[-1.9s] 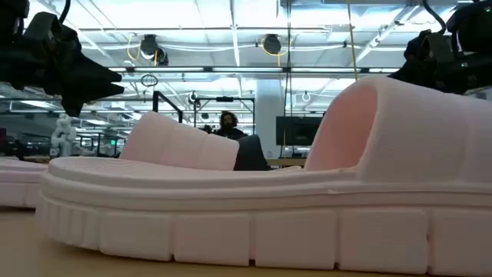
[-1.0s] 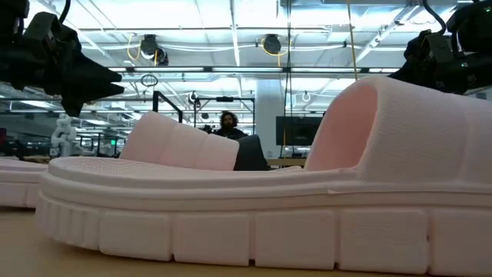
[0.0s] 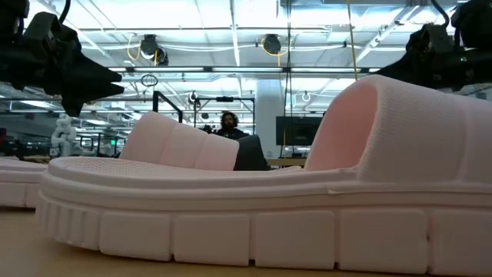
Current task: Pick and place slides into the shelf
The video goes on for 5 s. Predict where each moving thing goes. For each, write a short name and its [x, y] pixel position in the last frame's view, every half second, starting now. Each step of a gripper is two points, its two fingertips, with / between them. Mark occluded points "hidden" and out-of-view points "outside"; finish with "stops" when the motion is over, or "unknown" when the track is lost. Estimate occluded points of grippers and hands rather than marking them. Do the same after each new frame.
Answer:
robot's left gripper: [124, 91]/[122, 80] [126, 84]/[124, 75] [112, 6]/outside outside outside outside outside [120, 16]/outside [147, 50]/[148, 26] [152, 81]/[144, 71] [175, 99]/[163, 101]
robot's right gripper: [367, 72]/[365, 80] outside/[388, 3] outside outside outside outside outside outside outside stops

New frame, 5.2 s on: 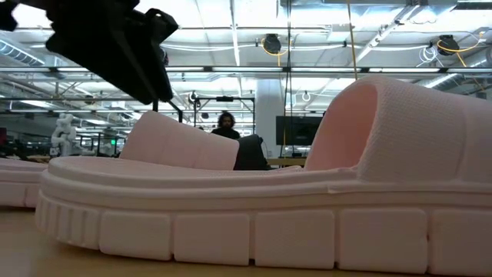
pink slide sandal: [146, 167] [146, 167] [148, 165] [154, 159] [152, 97] [161, 18] [233, 11] [224, 64] [211, 97] [203, 116] [197, 124]
robot's left gripper: [170, 100]/[152, 103] [176, 132]/[156, 145] [190, 130]/[171, 143] [197, 160]/[184, 172] [173, 131]/[172, 132] [199, 8]/[199, 8] [221, 26]/[221, 26] [211, 71]/[211, 71] [201, 99]/[201, 99] [200, 115]/[200, 115] [196, 118]/[196, 118]

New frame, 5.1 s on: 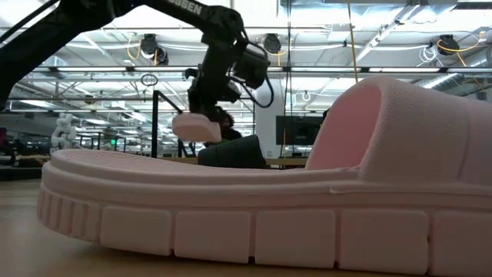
pink slide sandal: [196, 126] [192, 134] [190, 137] [188, 141] stops
robot's left gripper: [193, 120]/[193, 120] [189, 127]/[189, 127] [185, 135]/[185, 135] [183, 137]/[183, 140] [181, 135]/[182, 143] [186, 125]/[188, 135] [193, 96]/[196, 102] [173, 6]/outside outside outside outside

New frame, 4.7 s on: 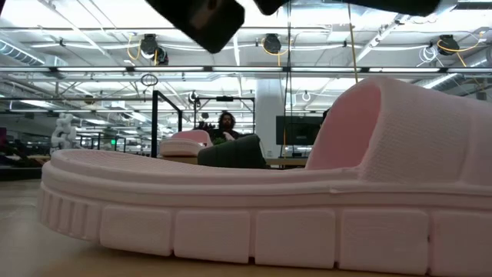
pink slide sandal: [309, 191] [309, 191] [309, 191] [309, 191] [337, 181] [360, 112] hidden [252, 8] [248, 48] [248, 83] [244, 109]
robot's left gripper: outside [324, 40]/outside [315, 83]/[378, 36] [341, 108]/[408, 58] [400, 124]/[448, 87] outside outside outside [250, 29]/[250, 29] [260, 76]/[260, 76] [248, 94]/[248, 94]

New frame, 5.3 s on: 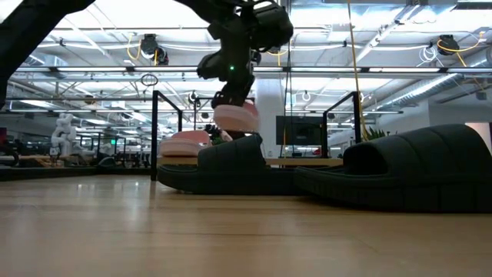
pink slide sandal: [237, 116] [226, 121] [227, 124] [231, 131] [230, 136] [229, 140] stops
robot's left gripper: [241, 104]/[241, 104] [235, 107]/[235, 107] [235, 110]/[235, 110] [239, 117]/[239, 117] [238, 123]/[238, 123] [237, 126]/[237, 126] [237, 130]/[237, 130] [236, 131]/[236, 131] [235, 133]/[238, 130] [236, 133]/[239, 129] [240, 132]/[243, 128]

